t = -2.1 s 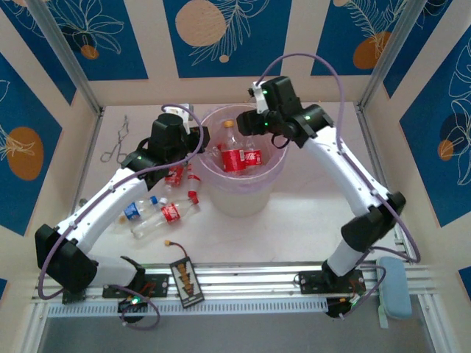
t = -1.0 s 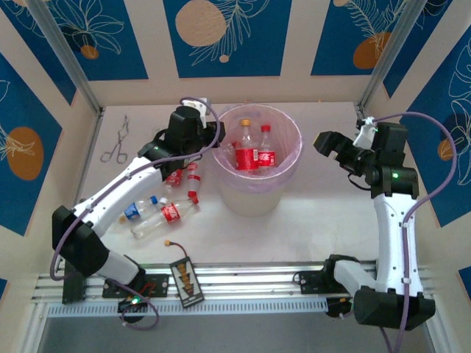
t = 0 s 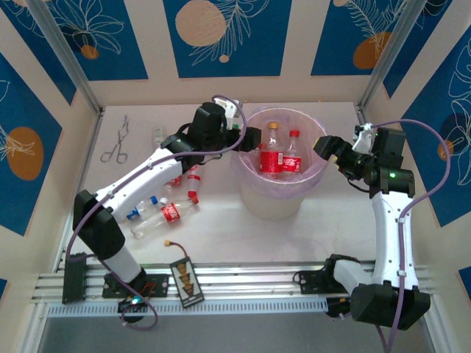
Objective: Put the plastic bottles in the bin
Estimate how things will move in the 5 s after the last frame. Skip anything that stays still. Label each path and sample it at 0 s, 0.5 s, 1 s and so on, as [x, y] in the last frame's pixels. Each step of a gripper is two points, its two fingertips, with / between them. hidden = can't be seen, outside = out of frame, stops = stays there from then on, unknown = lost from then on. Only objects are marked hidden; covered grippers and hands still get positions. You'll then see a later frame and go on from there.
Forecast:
bottle with red and green label: [174, 173] [174, 173] [174, 173] [174, 174] [177, 175] [173, 154] [206, 126] [248, 98] [257, 109] [257, 131] [258, 149]
robot's left gripper: [234, 130]/[259, 135] [180, 138]/[208, 141] [154, 158]/[181, 159] [164, 170]/[183, 172] [171, 176]/[184, 177] [168, 162]/[180, 162] [173, 114]/[186, 114] [240, 90]/[253, 95] [260, 123]/[271, 128] [258, 135]/[272, 141] [262, 118]/[281, 127]
robot's right gripper: [316, 146]/[334, 159] [315, 144]/[332, 158] [313, 144]/[331, 157] [316, 143]/[334, 154] [317, 143]/[336, 153] [313, 145]/[330, 155] [303, 148]/[318, 154] [302, 149]/[317, 155] stops

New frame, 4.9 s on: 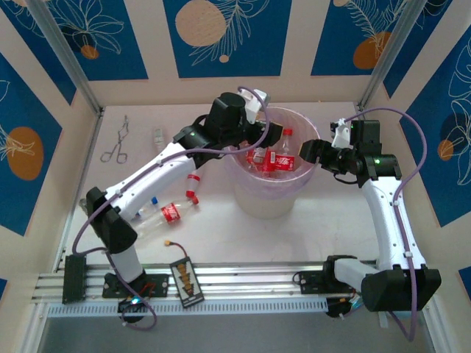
white bottle with red cap: [194, 171] [194, 171] [194, 171] [194, 171] [194, 171] [194, 171] [194, 171] [194, 171] [194, 170] [195, 165] [191, 144]
red-label bottle with orange cap: [266, 153] [272, 154] [277, 156] stops
cola bottle with red cap: [285, 155] [291, 156] [295, 158] stops
robot's left gripper: [259, 119]/[280, 129] [267, 123]/[278, 129] [261, 127]/[272, 131] [255, 130]/[273, 138] [251, 122]/[277, 133] [202, 112]/[230, 118] [174, 157]/[199, 157] [184, 168]/[205, 168] [189, 168]/[204, 169] [192, 166]/[202, 166] [188, 149]/[199, 149]
robot's right gripper: [302, 152]/[317, 158] [302, 152]/[317, 158] [302, 152]/[317, 158] [303, 148]/[318, 154] [305, 147]/[319, 153] [307, 146]/[320, 152] [307, 146]/[320, 153] [313, 147]/[326, 154] stops

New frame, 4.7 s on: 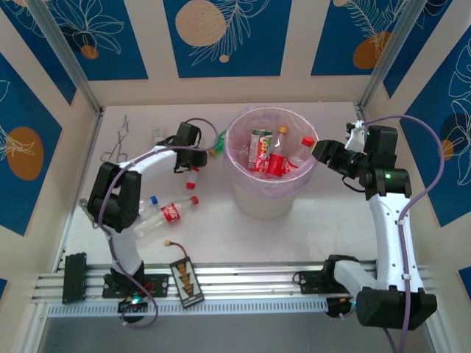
white bottle with red cap: [195, 163] [188, 132] [201, 107] [262, 100] [280, 121] [280, 145] [282, 158] stops
robot's left gripper: [192, 160]/[201, 160] [182, 136]/[195, 136] [195, 101]/[209, 105] [270, 93]/[280, 99] [285, 122]/[294, 128] [281, 138]/[293, 145] [280, 133]/[295, 142] [283, 135]/[294, 141] [282, 132]/[295, 140] [257, 105]/[276, 115] [162, 150]/[186, 148]

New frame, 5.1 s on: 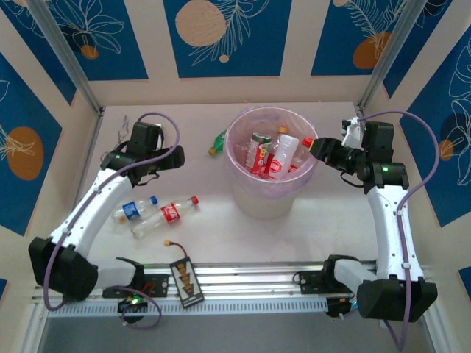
small clear bottle with white cap: hidden [160, 144] [161, 143] [162, 143] [164, 144] [168, 131] [183, 107] [218, 122] [252, 136] [270, 148] [274, 157]
robot's left gripper: [155, 159]/[178, 155] [153, 145]/[176, 140] [149, 139]/[172, 135] [157, 142]/[175, 139] [161, 142]/[173, 139] [159, 138]/[171, 135] [181, 91]/[197, 93] [241, 104]/[254, 113] [268, 128]/[277, 140] [276, 147]/[283, 158] [280, 154]/[288, 171]

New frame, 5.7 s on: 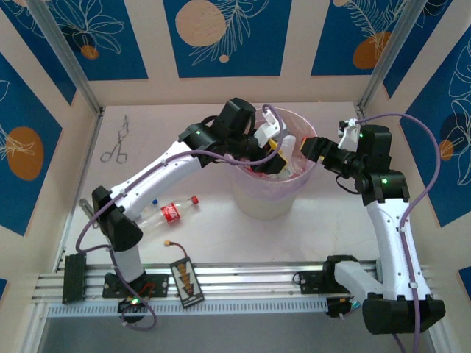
green bottle with yellow cap: hidden hidden [224, 140] [224, 140] [224, 140] [224, 140] [223, 140] [214, 137] [199, 129] [177, 107] [200, 100]
robot's left gripper: [281, 155]/[287, 165] [286, 163]/[290, 169] [266, 140]/[277, 153] [200, 141]/[217, 149] [186, 157]/[208, 161] [207, 135]/[226, 142] [215, 137]/[233, 142] [217, 140]/[228, 142] [192, 135]/[201, 132] [175, 110]/[184, 108] [188, 103]/[198, 106]

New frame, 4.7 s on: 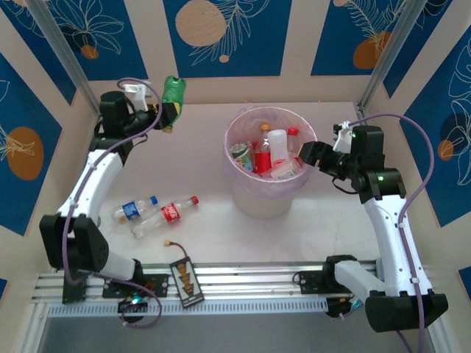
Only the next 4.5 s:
white bottle with red cap: [279, 154] [279, 154] [279, 154] [280, 155] [288, 157] [294, 158] stops
green bottle with yellow cap: [172, 101] [219, 99] [251, 113] [260, 130] [262, 147] [264, 161] [265, 166] [265, 166] [266, 164] [266, 163]
robot's left gripper: [167, 107]/[177, 107] [210, 103]/[220, 110] [249, 111]/[260, 119] [252, 128]/[264, 133] [249, 123]/[268, 132] [266, 125]/[276, 130] [278, 145]/[284, 149] [272, 137]/[288, 147] [255, 120]/[278, 135] [162, 137]/[191, 138]
robot's right gripper: [301, 151]/[315, 157] [301, 151]/[315, 157] [301, 150]/[315, 156] [301, 149]/[315, 156] [301, 149]/[315, 155] [301, 148]/[315, 155] [301, 148]/[315, 154] [299, 148]/[314, 155] [296, 142]/[318, 150] [299, 135]/[322, 138]

